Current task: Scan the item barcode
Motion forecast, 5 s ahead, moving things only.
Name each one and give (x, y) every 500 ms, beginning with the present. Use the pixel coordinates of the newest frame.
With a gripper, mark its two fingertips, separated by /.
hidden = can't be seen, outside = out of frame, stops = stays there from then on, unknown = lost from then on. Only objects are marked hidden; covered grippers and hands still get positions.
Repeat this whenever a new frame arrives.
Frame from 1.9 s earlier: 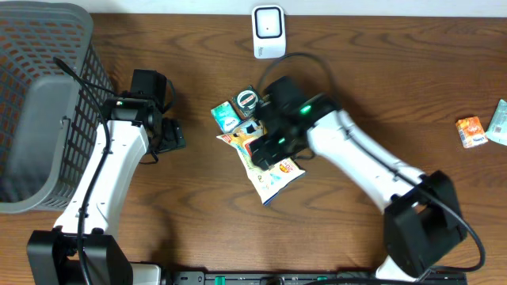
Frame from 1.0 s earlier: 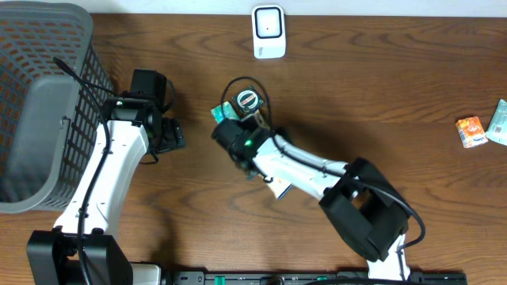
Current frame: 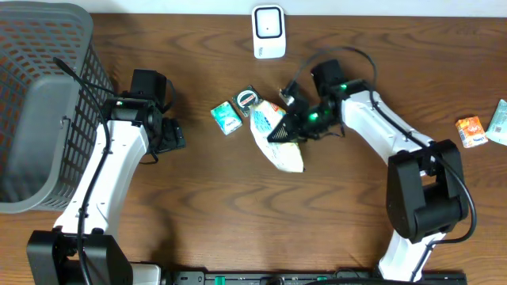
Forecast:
white and yellow snack bag: (276, 136) (298, 154) (286, 157) (264, 170) (261, 172) (262, 171) (269, 154) (280, 148) (308, 148) (341, 149) (341, 149)
robot's right gripper: (270, 140)/(270, 140) (293, 154)/(298, 157) (324, 146)/(329, 146) (290, 135)/(297, 134) (243, 171)/(276, 152) (247, 188)/(277, 167) (274, 165)/(274, 165) (275, 159)/(275, 159) (314, 158)/(320, 162) (361, 133)/(377, 139) (344, 148)/(350, 148)

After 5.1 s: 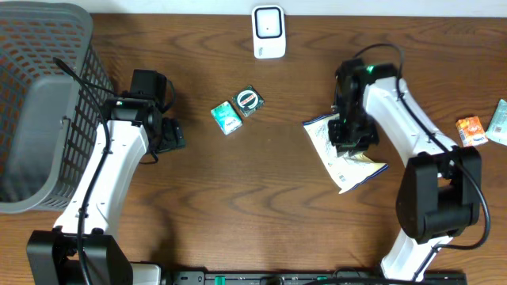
white and yellow snack bag: (341, 149) (314, 138) (309, 135) (310, 135) (311, 134) (313, 132) (315, 139) (321, 150) (322, 152) (318, 145) (317, 143)
robot's right gripper: (340, 155)/(347, 154) (303, 137)/(307, 138) (322, 153)/(323, 153) (329, 181)/(329, 181) (308, 109)/(308, 109) (312, 114)/(313, 114) (325, 131)/(325, 131) (321, 161)/(321, 161) (323, 123)/(338, 122) (305, 117)/(317, 117) (324, 118)/(325, 118)

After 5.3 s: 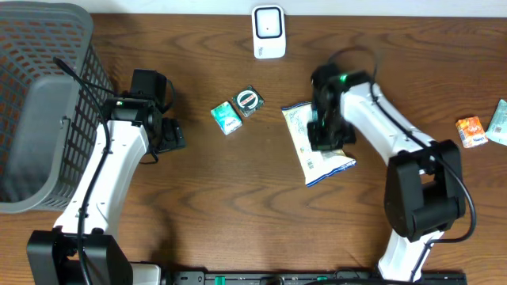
white and yellow snack bag: (317, 143) (319, 146) (322, 148) (308, 151) (311, 147) (318, 143) (318, 143) (307, 137) (321, 103) (317, 93) (305, 93)
robot's right gripper: (324, 154)/(324, 154) (328, 142)/(364, 143) (321, 134)/(350, 139) (302, 148)/(326, 150) (315, 156)/(315, 156) (313, 142)/(342, 149) (303, 133)/(333, 138) (295, 141)/(295, 141) (321, 95)/(321, 95) (318, 80)/(318, 80) (302, 87)/(302, 87)

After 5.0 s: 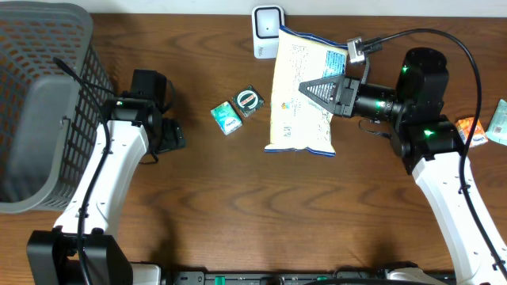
white and yellow snack bag: (305, 93) (304, 97) (304, 101) (312, 114) (349, 141) (364, 150) (330, 149) (322, 149) (316, 151) (311, 153) (305, 126)
robot's right gripper: (302, 87)/(302, 87) (302, 87)/(302, 87) (298, 91)/(298, 91) (309, 107)/(309, 107) (354, 132)/(354, 132) (368, 135)/(368, 135) (305, 141)/(335, 132) (314, 120)/(353, 113) (316, 141)/(343, 144) (308, 148)/(330, 150) (310, 141)/(311, 141)

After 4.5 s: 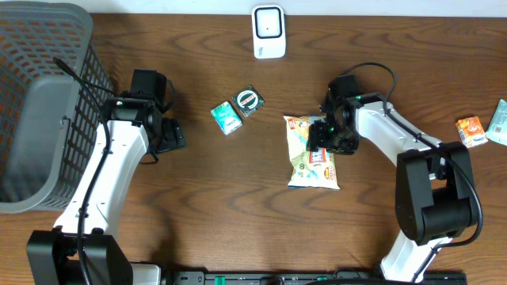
white and yellow snack bag: (311, 153) (305, 126) (294, 34) (283, 21) (273, 8) (389, 40) (460, 72) (472, 85) stops
robot's right gripper: (308, 148)/(330, 150) (310, 141)/(311, 141) (300, 21)/(301, 21) outside outside (387, 5)/(388, 5) (461, 58)/(501, 73) (360, 44)/(386, 59) (243, 87)/(265, 83) (213, 103)/(234, 96) (220, 118)/(234, 113)

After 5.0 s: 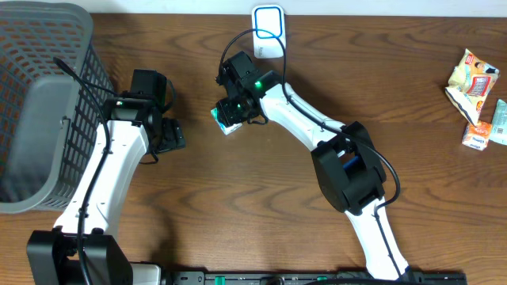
small teal tissue pack: (227, 117) (226, 121) (250, 108) (271, 101) (285, 93) (293, 72) (301, 52) (293, 17) (274, 7) (281, 15) (294, 35)
robot's right gripper: (220, 118)/(234, 113) (225, 124)/(228, 123) (241, 119)/(241, 119) (278, 106)/(278, 106) (300, 91)/(300, 91) (304, 81)/(304, 81) (305, 65)/(305, 65) outside (271, 12)/(271, 12) (283, 28)/(283, 28) (301, 38)/(301, 38)

